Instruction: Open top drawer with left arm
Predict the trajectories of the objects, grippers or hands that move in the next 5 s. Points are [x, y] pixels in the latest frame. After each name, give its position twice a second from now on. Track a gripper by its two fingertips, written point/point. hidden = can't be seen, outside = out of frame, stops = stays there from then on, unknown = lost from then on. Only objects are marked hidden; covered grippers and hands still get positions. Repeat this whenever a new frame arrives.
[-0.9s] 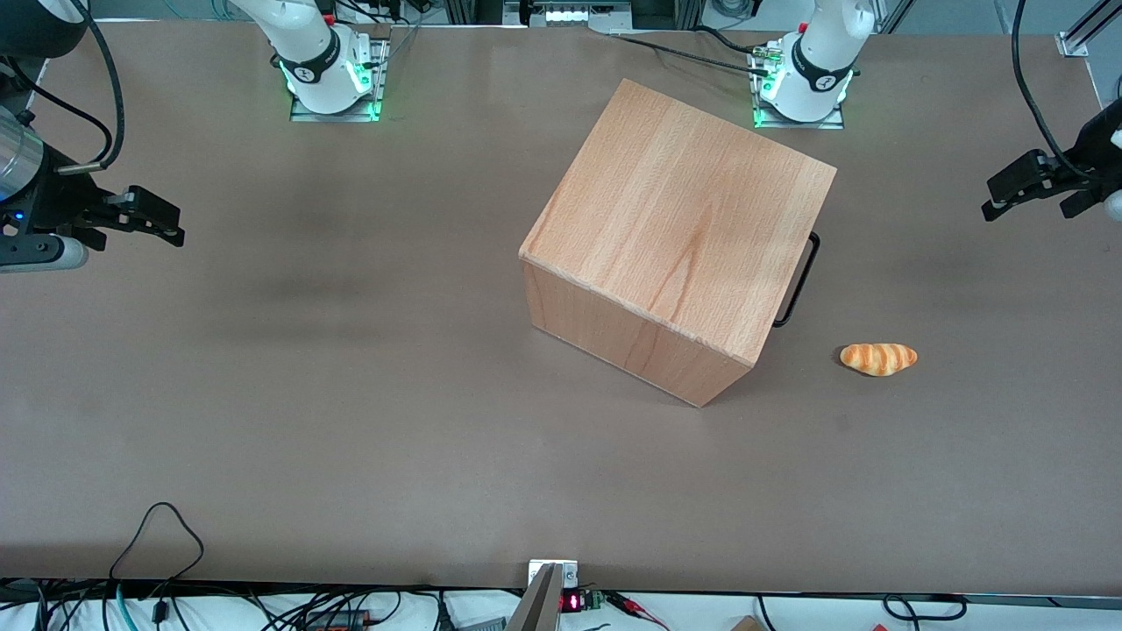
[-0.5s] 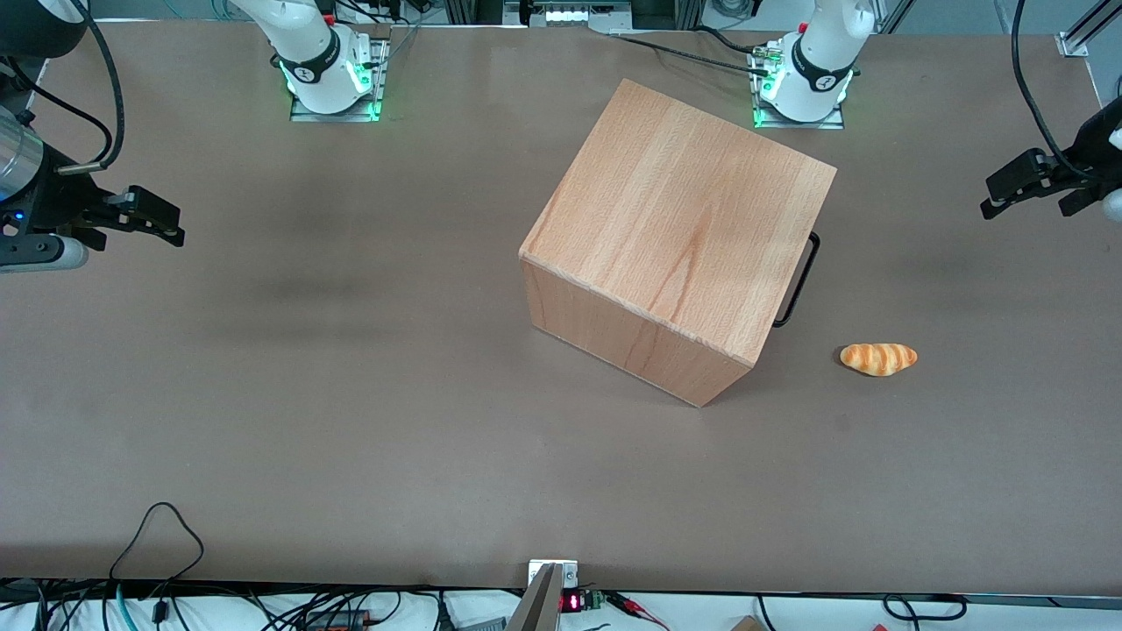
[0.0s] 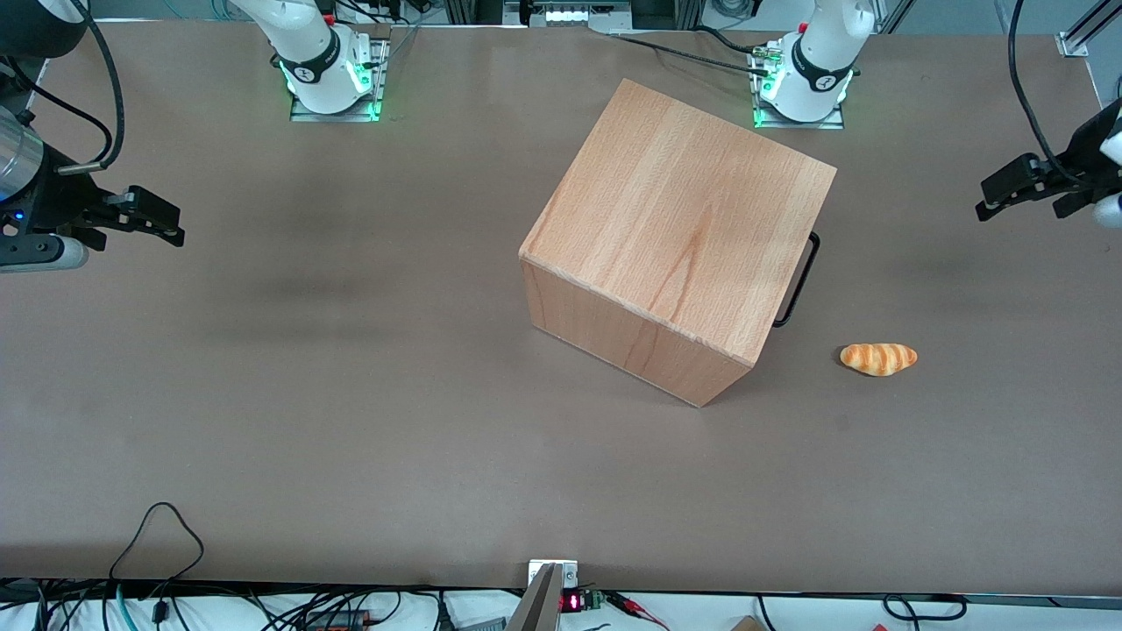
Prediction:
wooden top drawer with black handle: [699, 251] [699, 251] [699, 251] [699, 251] [699, 251] [699, 251] [699, 251] [699, 251] [701, 251] [747, 272] [808, 299]
right gripper: [978, 219]/[976, 207] [919, 243]/[918, 231] [866, 261]/[866, 250] [835, 276]/[837, 265] [812, 278]/[815, 266] [798, 281]/[801, 269] [790, 290]/[795, 278] [786, 297]/[791, 285] [785, 302]/[790, 290] [833, 322]/[837, 310] [899, 342]/[902, 330]

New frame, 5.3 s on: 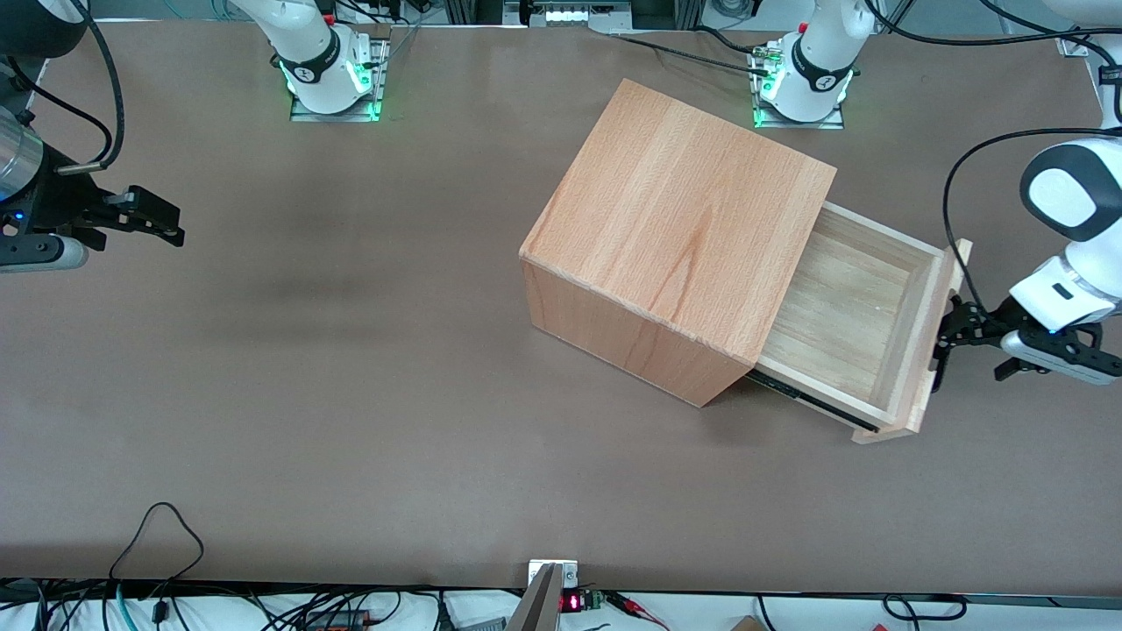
wooden top drawer with black handle: [841, 314] [860, 321] [871, 326] stops
right gripper: [936, 347]/[940, 335] [958, 350]/[962, 338] [981, 355]/[984, 343] [1004, 349]/[1005, 338] [1026, 324]/[1025, 313] [1026, 282]/[1024, 271] [1019, 245]/[1016, 233] [1003, 220]/[999, 208] [995, 210]/[989, 197] stops

